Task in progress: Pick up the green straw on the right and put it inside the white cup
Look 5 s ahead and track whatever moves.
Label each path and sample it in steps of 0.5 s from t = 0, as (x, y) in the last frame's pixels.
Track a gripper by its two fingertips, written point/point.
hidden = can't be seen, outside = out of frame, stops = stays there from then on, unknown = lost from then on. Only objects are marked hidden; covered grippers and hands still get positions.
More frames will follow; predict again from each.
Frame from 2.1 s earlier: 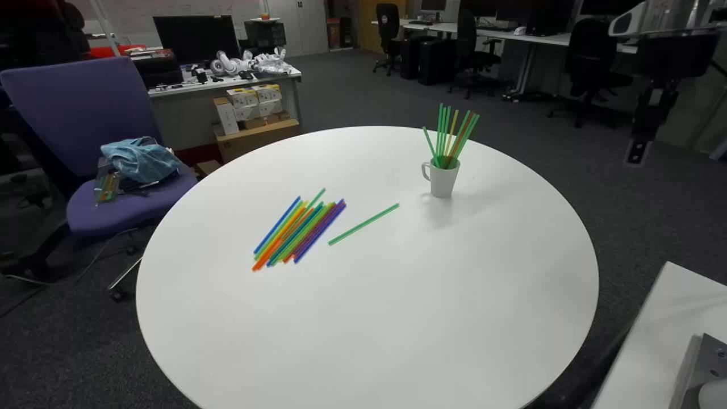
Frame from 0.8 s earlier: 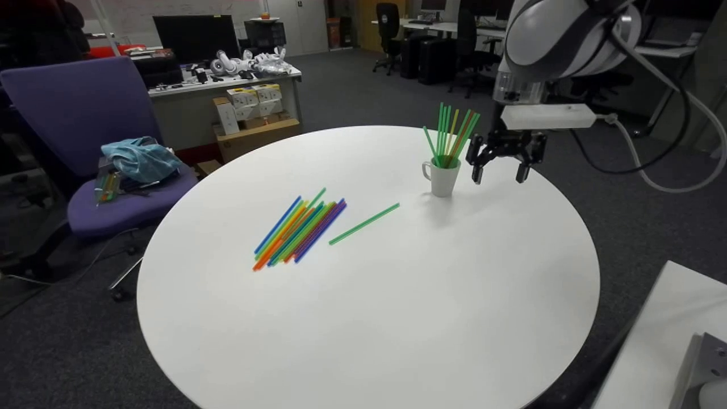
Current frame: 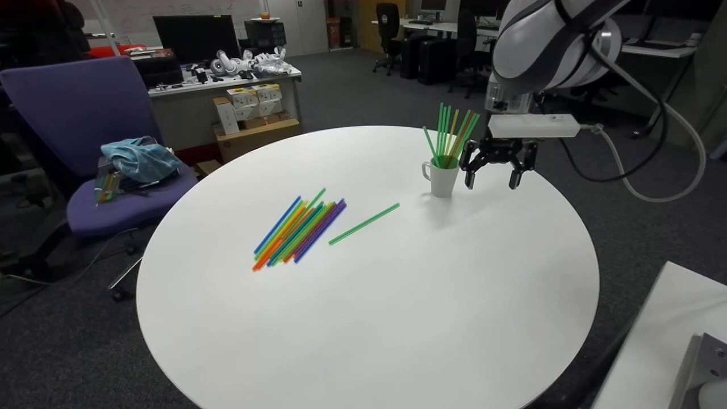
gripper: (510, 188)/(471, 188) (473, 200)/(439, 190) (428, 203)/(400, 189) (405, 197)/(378, 184) (406, 206)/(381, 194) (398, 216)/(378, 206) (390, 213)/(384, 210) (390, 213)/(385, 211) (397, 217)/(379, 208) (401, 218)/(378, 207) (394, 214)/(385, 210)

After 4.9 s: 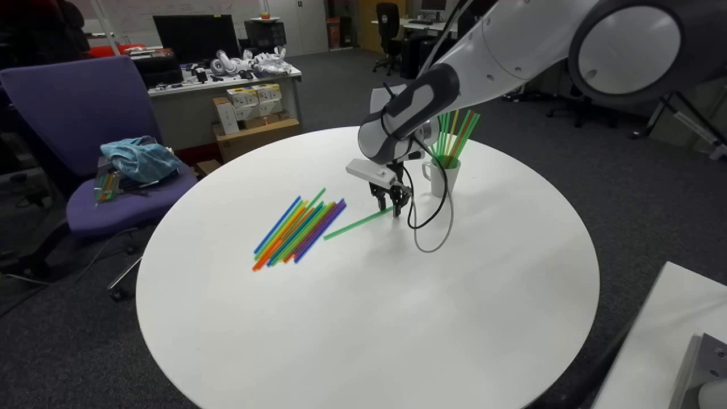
green straw: (360, 222) (367, 223) (373, 184) (415, 137) (432, 124) (436, 128) (440, 132) (444, 142) (443, 149) stops
gripper: (397, 216)/(383, 210) (389, 210)/(388, 210) (392, 162)/(392, 162) (422, 94)/(422, 94) (462, 66)/(462, 66) (458, 57)/(458, 57) (458, 82)/(458, 82) (463, 98)/(463, 98) (466, 108)/(453, 107) (464, 110)/(434, 104) (453, 94)/(421, 79)

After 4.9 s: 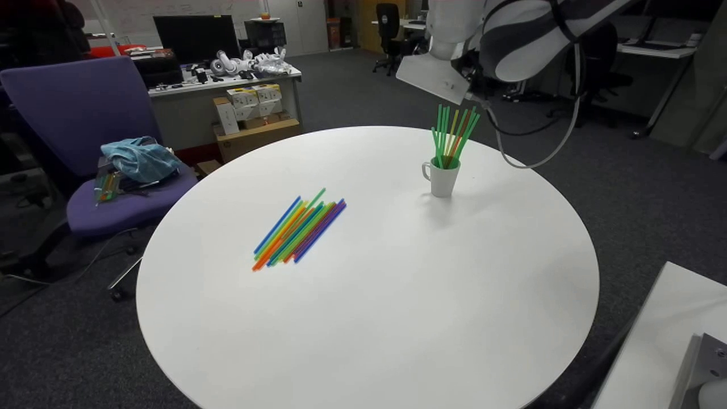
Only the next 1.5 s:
gripper: (454, 93)/(422, 79) (444, 127)/(414, 108) (434, 169)/(398, 155) (469, 159)/(431, 152)

